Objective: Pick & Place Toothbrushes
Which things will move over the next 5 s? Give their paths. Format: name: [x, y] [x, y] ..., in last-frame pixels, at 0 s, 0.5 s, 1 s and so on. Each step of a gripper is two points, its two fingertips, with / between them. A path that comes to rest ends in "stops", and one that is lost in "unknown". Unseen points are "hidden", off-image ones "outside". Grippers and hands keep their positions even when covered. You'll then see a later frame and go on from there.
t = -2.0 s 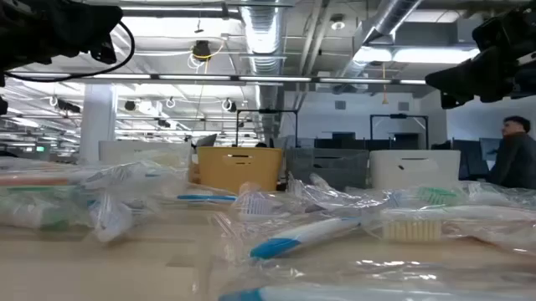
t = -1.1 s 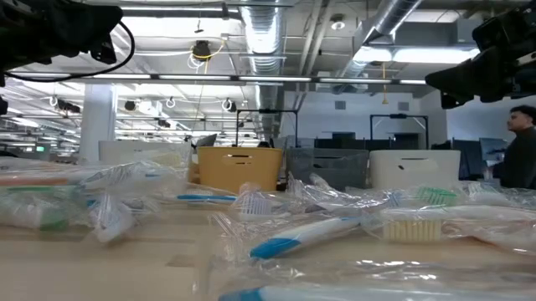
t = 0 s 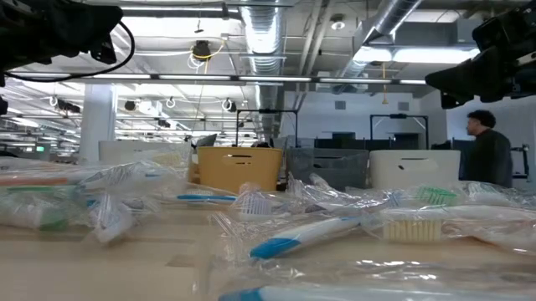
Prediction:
robot's left gripper: [121, 14]/[121, 14] [121, 14]/[121, 14] [121, 12]/[121, 12] [120, 7]/[120, 7] [129, 14]/[124, 10] outside [151, 12]/outside [150, 7]/outside [150, 8]/outside [153, 13]/outside [153, 13]/outside
robot's right gripper: [426, 83]/[426, 83] [422, 75]/[422, 75] [421, 53]/[421, 53] [429, 28]/[428, 29] outside/[403, 3] [396, 22]/[388, 41] [377, 91]/[384, 106] [327, 141]/[347, 152] [312, 165]/[333, 175] [310, 181]/[330, 189] [311, 183]/[325, 189]

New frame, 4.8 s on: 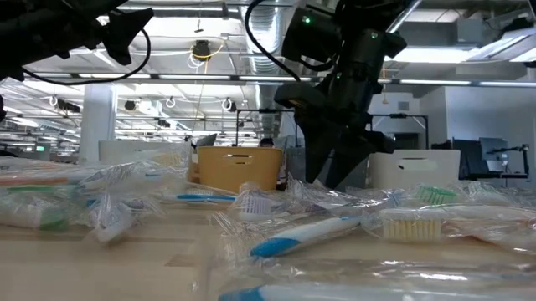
wrapped orange and white toothbrush: [328, 197] [328, 197] [333, 195] [320, 187] [340, 138] [361, 89] [379, 40] [412, 78] [395, 105] [400, 133] [405, 154]
wrapped purple and white toothbrush: [368, 204] [368, 204] [382, 202] stops
wrapped blue and white toothbrush: [322, 229] [322, 229] [334, 226] stops
robot's left gripper: [153, 13]/outside [153, 13]/outside [153, 13]/outside [153, 13]/outside [153, 13]/outside [156, 20]/[142, 0] [156, 19]/outside [156, 19]/outside [156, 19]/[142, 0] [161, 31]/[147, 14] [161, 31]/[148, 14]
robot's right gripper: [310, 183]/[327, 190] [312, 184]/[323, 188] [317, 186]/[318, 186] [302, 175]/[302, 175] [286, 114]/[286, 114] [331, 53]/[331, 53] [360, 30]/[360, 30] [391, 62]/[391, 62] [376, 90]/[376, 90] [384, 127]/[384, 127] [396, 146]/[396, 146]

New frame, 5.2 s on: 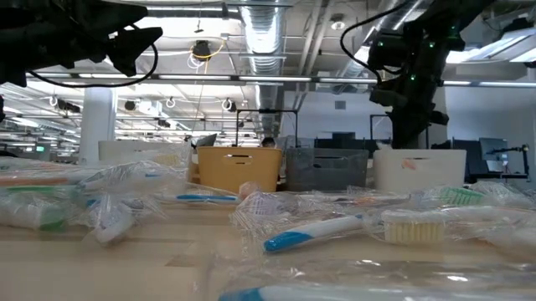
wrapped purple and white toothbrush: [288, 210] [288, 210] [288, 210] [288, 210] [288, 210] [288, 210] [288, 210] [288, 210] [288, 210] [288, 210] [272, 208]
wrapped blue and white toothbrush: [334, 226] [334, 226] [334, 226] [334, 226] [334, 226] [334, 226] [334, 226] [334, 226] [334, 226] [344, 222] [349, 219]
robot's right gripper: [396, 153]/[396, 153] [392, 159]/[392, 159] [393, 159]/[393, 159] [387, 157]/[397, 160] [364, 115]/[376, 126] [404, 78]/[404, 100] [431, 72]/[425, 96] [393, 121]/[372, 131] [393, 188]/[364, 184] [409, 223]/[375, 214] [391, 235]/[376, 229]

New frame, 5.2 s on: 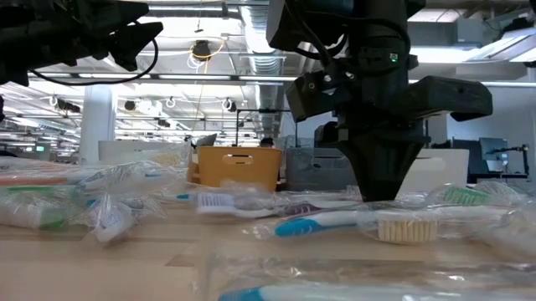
wrapped purple and white toothbrush: [372, 205] [379, 182] [382, 86] [384, 24] [346, 65] [328, 101] [326, 136] [329, 162] [327, 171] stops
robot's right gripper: [382, 231]/[380, 231] [387, 177]/[387, 176] [372, 86]/[371, 86] [370, 13]/[370, 13] [330, 58]/[330, 58] [316, 100]/[316, 100] [314, 137]/[314, 137] [316, 165]/[316, 165] [307, 163]/[313, 165] [298, 145]/[306, 148] [287, 80]/[290, 85]

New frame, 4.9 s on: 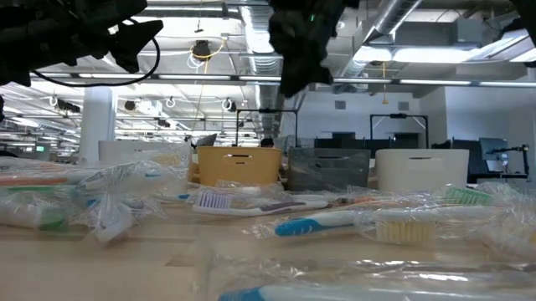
robot's left gripper: [162, 24]/[147, 6] [163, 27]/[147, 8] [162, 13]/outside outside outside outside outside outside outside outside outside
robot's right gripper: [282, 91]/[286, 96] [328, 49]/[328, 49] outside [413, 2]/[413, 2] [390, 11]/[390, 12] [378, 21]/[378, 21] [370, 33]/[370, 33] [375, 39]/[375, 39] [370, 51]/[370, 51] [369, 60]/[369, 60] [374, 58]/[374, 58]

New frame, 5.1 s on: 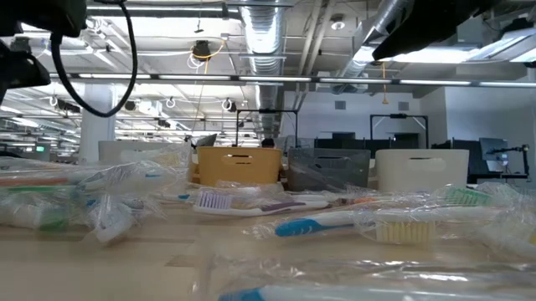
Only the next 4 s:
wrapped green and white toothbrush: [25, 190] [24, 190] [24, 191] [27, 182] [36, 159] [44, 135] [78, 99] [122, 78] [160, 73]
wrapped orange and white toothbrush: [50, 180] [50, 180] [50, 180] [56, 172] [71, 152] [85, 132] [145, 157] [192, 197] [204, 214]
robot's left gripper: outside outside outside outside outside outside [63, 77]/[62, 75] [115, 92]/[115, 91] [163, 68]/[164, 67]

